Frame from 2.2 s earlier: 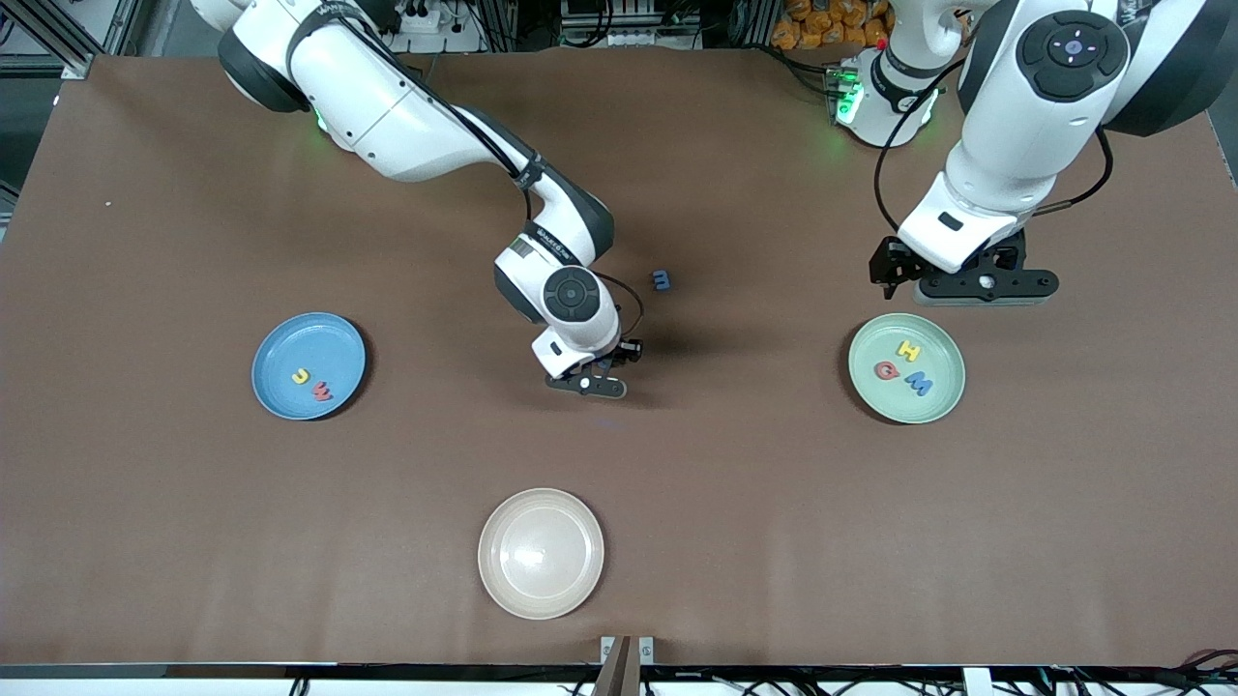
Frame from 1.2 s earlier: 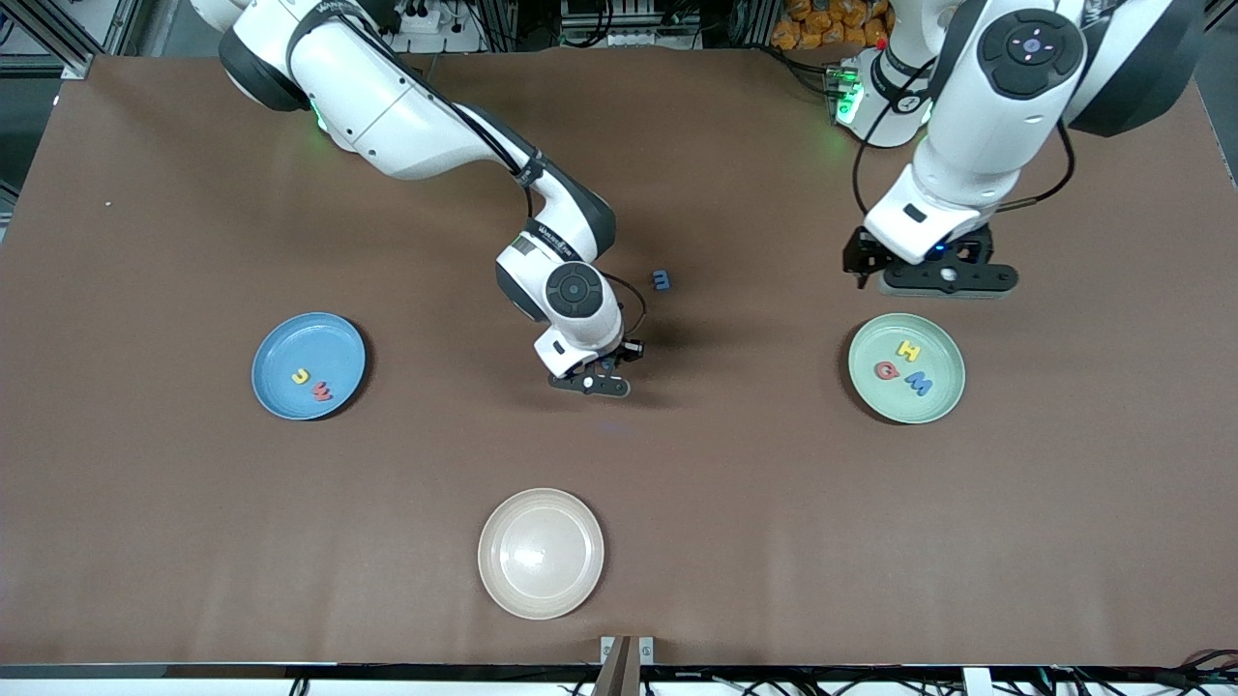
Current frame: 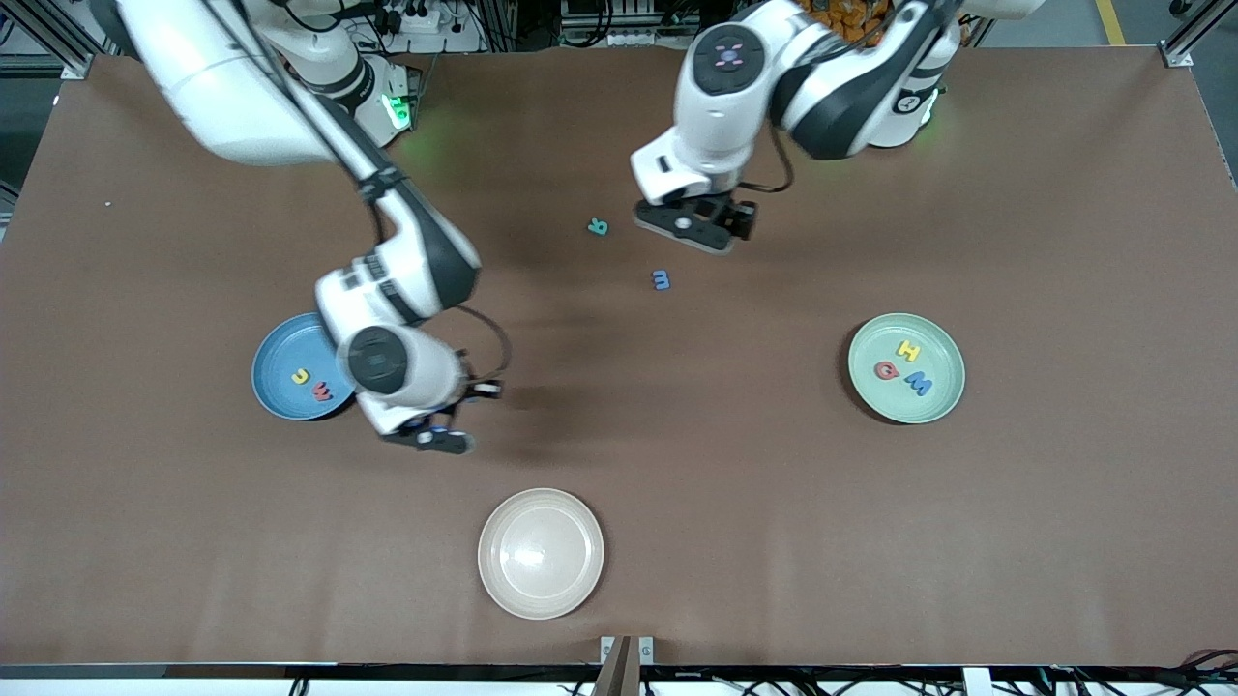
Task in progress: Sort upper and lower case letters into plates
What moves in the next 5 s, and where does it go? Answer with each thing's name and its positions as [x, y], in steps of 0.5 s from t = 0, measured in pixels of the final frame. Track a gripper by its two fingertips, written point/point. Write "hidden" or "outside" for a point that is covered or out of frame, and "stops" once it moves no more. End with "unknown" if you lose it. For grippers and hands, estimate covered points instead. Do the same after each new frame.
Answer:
teal letter R: [598, 226] [598, 226] hidden hidden hidden hidden hidden [665, 292] hidden hidden [903, 396]
robot's left gripper: [669, 218]/[724, 239] [594, 202]/[641, 222] [580, 210]/[614, 223] [582, 217]/[612, 228] [582, 220]/[610, 230] [584, 221]/[608, 230] [583, 232]/[600, 238] [627, 279]/[649, 282] [815, 350]/[840, 354] [911, 364]/[934, 371] [906, 376]/[949, 387]
robot's right gripper: [465, 386]/[480, 389] [353, 393]/[368, 394] [293, 391]/[309, 392] [288, 386]/[308, 386] [264, 383]/[317, 384] [257, 387]/[312, 388] [232, 383]/[288, 385] [272, 385]/[329, 382] [377, 386]/[433, 372] [502, 350]/[555, 325] [577, 323]/[628, 302]

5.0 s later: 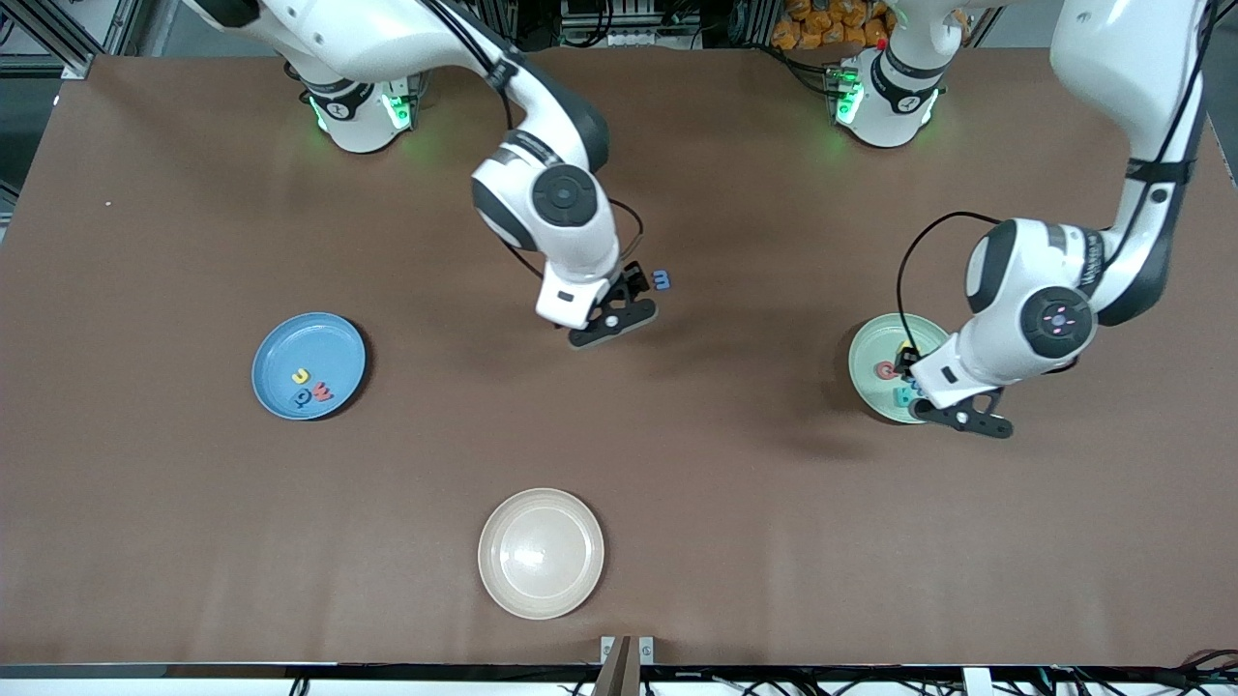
robot's left gripper: [906, 376]/[949, 386] [977, 349]/[1053, 361] [1049, 286]/[1137, 292] [1057, 282]/[1144, 287] [1041, 288]/[1125, 294] [1037, 289]/[1119, 296] [1030, 288]/[1111, 296] [1029, 288]/[1110, 296] [1027, 286]/[1108, 293] [1025, 283]/[1106, 291] [1018, 281]/[1098, 290]
robot's right gripper: [577, 323]/[627, 302] [613, 303]/[659, 284] [632, 285]/[677, 267] [634, 290]/[679, 275] [640, 282]/[685, 269] [640, 282]/[685, 271] [640, 283]/[684, 271] [642, 282]/[681, 272] [650, 281]/[675, 275] [658, 280]/[671, 276] [652, 287]/[665, 284]

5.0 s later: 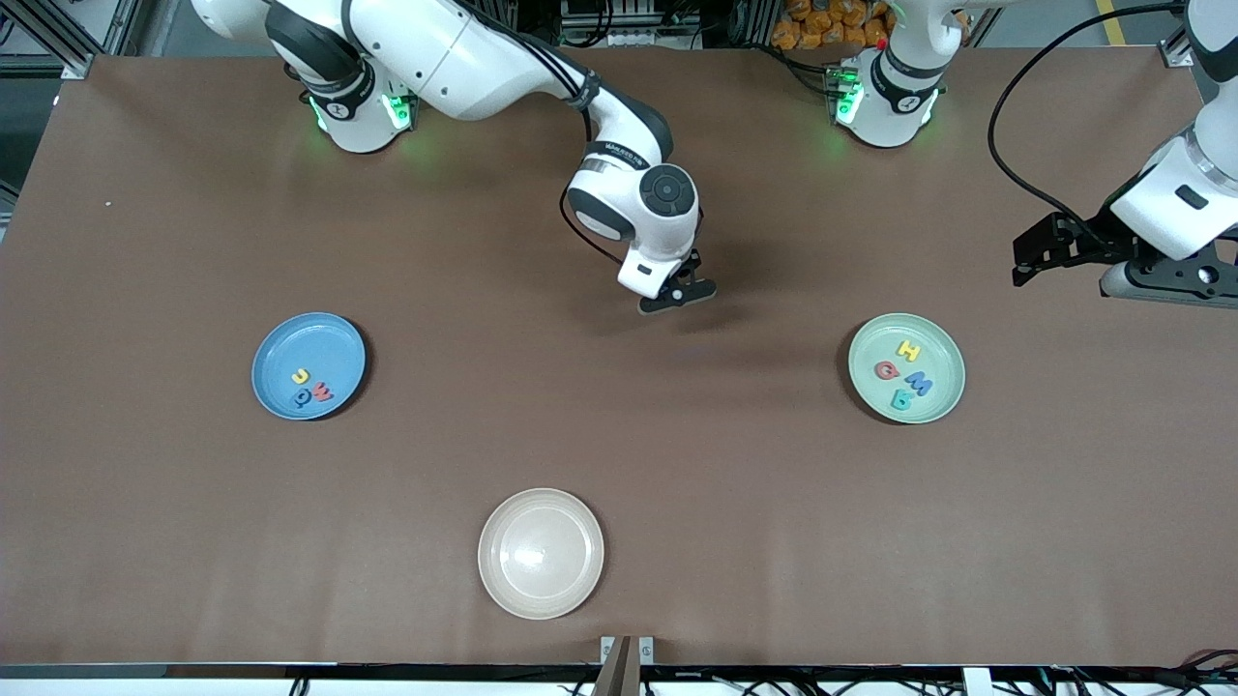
robot's left gripper: [1018, 281]/[1098, 290] [1024, 278]/[1106, 286] [1049, 261]/[1133, 267] [1045, 260]/[1129, 267] [1039, 258]/[1122, 265] [1036, 257]/[1118, 264] [1035, 254]/[1117, 261] [1045, 253]/[1129, 260] [1072, 259]/[1155, 258] [1078, 257]/[1162, 256] [1093, 248]/[1179, 246]
robot's right gripper: [652, 287]/[665, 283] [614, 332]/[629, 329] [453, 394]/[470, 393] [296, 425]/[313, 425] [284, 409]/[300, 409] [292, 394]/[308, 394] [263, 392]/[306, 392] [175, 365]/[238, 367] [115, 306]/[191, 309] [118, 298]/[197, 300] [120, 299]/[199, 300]

